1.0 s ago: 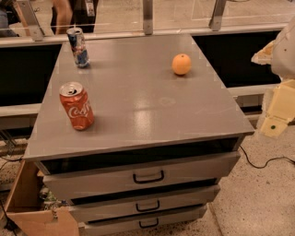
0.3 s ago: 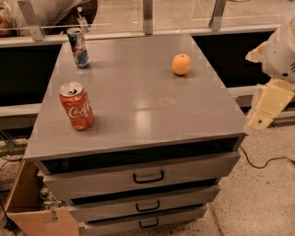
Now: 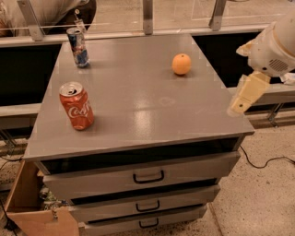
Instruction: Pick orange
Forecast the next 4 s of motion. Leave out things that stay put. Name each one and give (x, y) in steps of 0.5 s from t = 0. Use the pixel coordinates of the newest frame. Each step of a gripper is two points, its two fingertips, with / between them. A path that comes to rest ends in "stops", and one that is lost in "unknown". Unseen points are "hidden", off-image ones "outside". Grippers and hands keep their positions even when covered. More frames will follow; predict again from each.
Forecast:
orange: (182, 65) (182, 65) (181, 64) (181, 64) (181, 64) (182, 59) (186, 55) (198, 43) (209, 30)
robot gripper: (232, 114)/(232, 102) (216, 94)/(217, 86) (203, 83)/(206, 76) (191, 76)/(195, 69) (179, 69)/(185, 61) (176, 66)/(182, 57) (181, 64)/(185, 55) (192, 53)/(195, 44) (203, 42)/(206, 33)

